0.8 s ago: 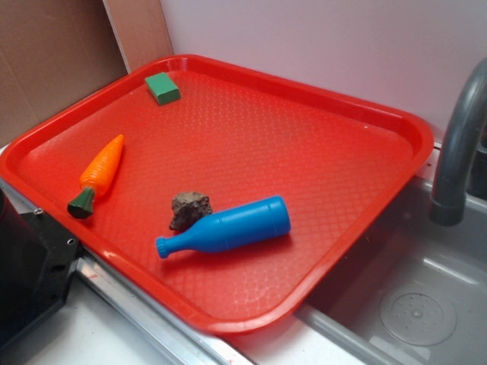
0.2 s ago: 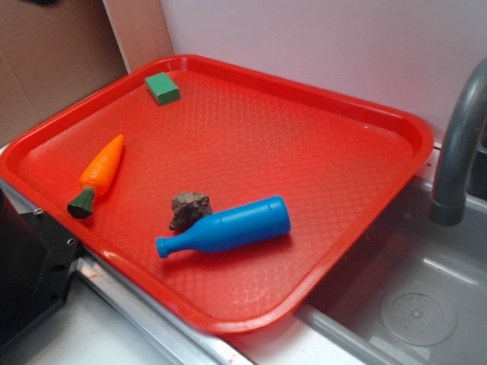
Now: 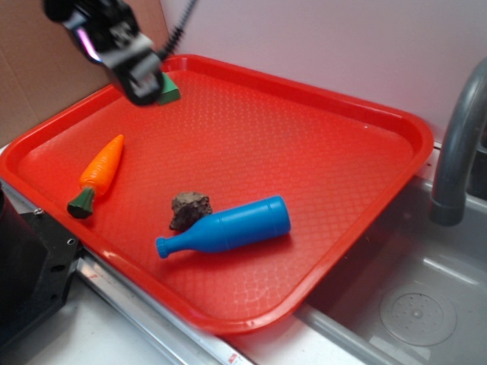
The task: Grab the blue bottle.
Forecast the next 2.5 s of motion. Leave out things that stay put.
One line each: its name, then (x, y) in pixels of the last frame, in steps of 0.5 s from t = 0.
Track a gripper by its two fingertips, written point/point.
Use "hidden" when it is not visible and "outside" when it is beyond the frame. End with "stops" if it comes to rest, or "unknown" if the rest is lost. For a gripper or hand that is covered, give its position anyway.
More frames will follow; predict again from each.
blue plastic bottle: (231, 227) (231, 227) (226, 220) (212, 217) (143, 167) (37, 40)
brown rock: (190, 211) (190, 211) (189, 211) (186, 212) (168, 217) (168, 217)
robot's right gripper: (117, 65)/(149, 95) (215, 151)/(234, 195) (252, 199)/(268, 246) (242, 219)/(259, 263) (167, 165)/(186, 194) (67, 8)/(101, 15)

